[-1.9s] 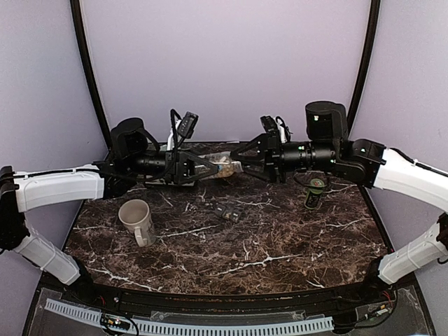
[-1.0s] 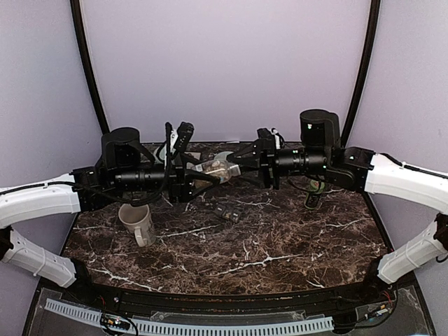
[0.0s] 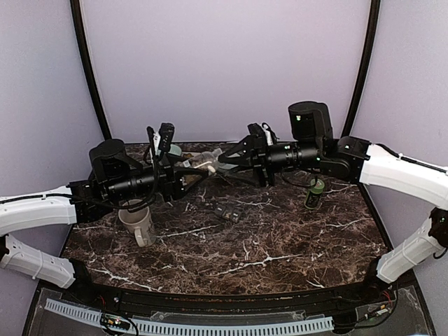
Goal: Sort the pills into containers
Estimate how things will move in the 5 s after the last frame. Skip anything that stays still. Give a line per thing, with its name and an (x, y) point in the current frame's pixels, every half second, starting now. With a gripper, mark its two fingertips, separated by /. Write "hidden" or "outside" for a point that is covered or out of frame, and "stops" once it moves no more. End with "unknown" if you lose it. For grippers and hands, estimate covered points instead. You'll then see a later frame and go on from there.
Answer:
clear pill bottle: (202, 162) (205, 163) (208, 163) (211, 164) (214, 165) (215, 166) (215, 166) (213, 165) (212, 165) (210, 164) (206, 161)
robot's left gripper: (199, 163)/(206, 172) (192, 158)/(200, 164) (196, 160)/(200, 163) (210, 168)/(208, 168) (213, 170)/(208, 169) (215, 168)/(210, 167) (216, 169)/(210, 167) (215, 169)/(208, 167) (214, 169)/(207, 167) (212, 167)/(206, 168) (206, 162)/(203, 167)
robot's right gripper: (219, 160)/(226, 174) (219, 161)/(228, 174) (225, 159)/(240, 165) (230, 147)/(245, 149) (230, 149)/(244, 151) (226, 156)/(239, 157) (225, 160)/(234, 161) (225, 160)/(233, 161) (223, 160)/(230, 163) (221, 158)/(229, 165) (217, 155)/(223, 165)

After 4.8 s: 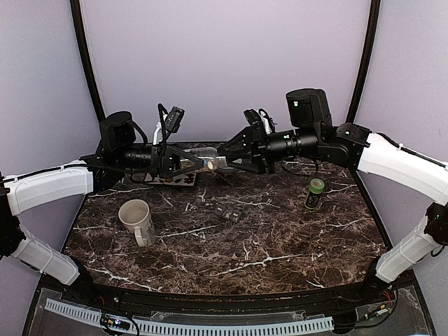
clear pill bottle: (206, 160) (206, 163) (203, 165) (204, 164) (210, 165) (213, 166) (214, 164) (219, 169) (218, 170) stops
robot's left gripper: (207, 161)/(202, 164) (207, 163)/(207, 172) (203, 163)/(205, 175) (203, 163)/(206, 174) (209, 163)/(211, 174) (211, 165)/(213, 174) (212, 164)/(212, 169) (221, 173)/(216, 171) (222, 174)/(215, 170) stops
robot's right gripper: (217, 154)/(223, 163) (219, 157)/(225, 168) (217, 158)/(222, 170) (216, 156)/(223, 169) (211, 159)/(221, 174) (221, 165)/(233, 177) (230, 179)/(245, 183) (242, 182)/(256, 174) (239, 181)/(253, 170) (234, 180)/(246, 169) (231, 176)/(238, 170)

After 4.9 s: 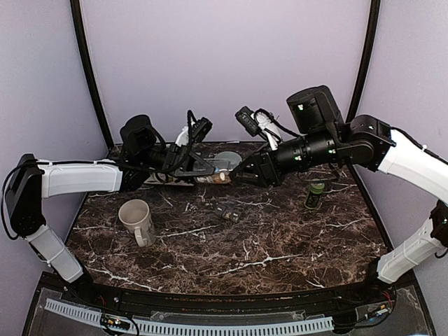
clear pill bottle: (216, 171) (215, 169) (213, 168) (210, 167) (213, 166) (212, 153) (216, 156) (219, 161) (221, 164) (220, 164) (217, 162)
robot's left gripper: (221, 177)/(213, 172) (221, 174)/(212, 170) (218, 167)/(212, 170) (208, 162)/(209, 175) (213, 163)/(215, 176) (211, 153)/(213, 162) (215, 158)/(214, 161) (221, 165)/(216, 164) (223, 169)/(218, 167) (222, 167)/(216, 166) (219, 164)/(214, 165)
robot's right gripper: (231, 176)/(238, 170) (229, 171)/(237, 169) (227, 165)/(233, 171) (223, 161)/(226, 172) (220, 161)/(226, 174) (225, 159)/(236, 170) (238, 154)/(250, 157) (240, 156)/(251, 155) (234, 163)/(244, 161) (233, 167)/(239, 165) (229, 162)/(235, 166)

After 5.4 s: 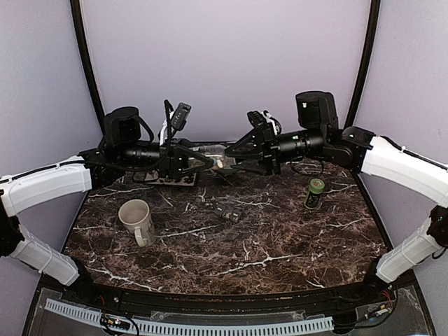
clear pill bottle: (213, 158) (211, 153) (208, 148) (214, 154) (217, 159) (218, 161) (218, 161) (217, 159) (214, 158) stops
robot's left gripper: (213, 158)/(212, 164) (208, 155)/(211, 166) (205, 147)/(207, 155) (212, 154)/(212, 156) (219, 164)/(215, 162) (222, 165)/(216, 162) (221, 165)/(215, 162) (222, 164)/(215, 161) (215, 157)/(211, 158) (210, 156)/(211, 164) (209, 155)/(213, 168)
robot's right gripper: (226, 155)/(230, 165) (223, 153)/(226, 166) (223, 144)/(230, 160) (233, 149)/(243, 157) (235, 154)/(245, 158) (234, 156)/(243, 158) (231, 158)/(238, 160) (230, 161)/(236, 163) (224, 155)/(229, 162) (223, 153)/(225, 165) (223, 153)/(224, 166)

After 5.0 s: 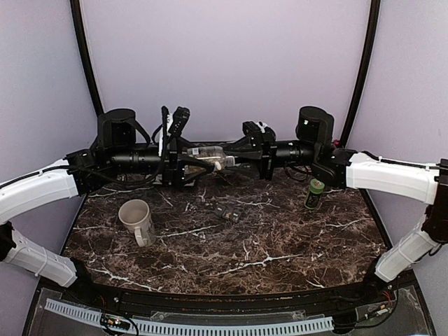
clear pill bottle: (211, 158) (211, 153) (205, 144) (208, 149) (215, 157) (217, 157) (217, 157) (216, 156) (214, 155) (221, 152) (258, 152)
robot's left gripper: (209, 155)/(213, 168) (208, 150)/(213, 163) (200, 144)/(206, 151) (204, 149)/(207, 151) (217, 162)/(215, 160) (220, 162)/(216, 159) (222, 161)/(217, 157) (218, 161)/(214, 158) (214, 154)/(212, 154) (213, 153)/(213, 155) (187, 143)/(199, 144)
robot's right gripper: (223, 153)/(224, 166) (220, 142)/(224, 162) (228, 152)/(237, 166) (236, 149)/(246, 158) (237, 150)/(247, 156) (236, 152)/(246, 157) (232, 156)/(237, 158) (229, 156)/(234, 161) (227, 151)/(231, 158) (232, 155)/(238, 162) (265, 153)/(275, 155)

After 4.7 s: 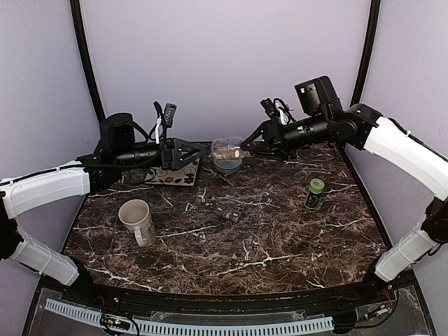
clear pill bottle: (228, 149) (285, 154) (329, 162) (343, 179) (340, 197) (336, 206) (336, 207) (335, 209) stops
robot's left gripper: (198, 149)/(206, 150) (185, 148)/(198, 149) (187, 162)/(202, 167) (191, 167)/(207, 175) (192, 168)/(208, 176) (194, 169)/(210, 177) (196, 171)/(213, 179) stops
robot's right gripper: (243, 147)/(251, 152) (290, 157)/(301, 157) (333, 155)/(344, 156) (347, 174)/(359, 174) (338, 196)/(348, 196) (336, 202)/(346, 202) (337, 201)/(348, 201) (337, 204)/(347, 204) (337, 206)/(347, 206) (334, 206)/(348, 206) (332, 202)/(347, 202)

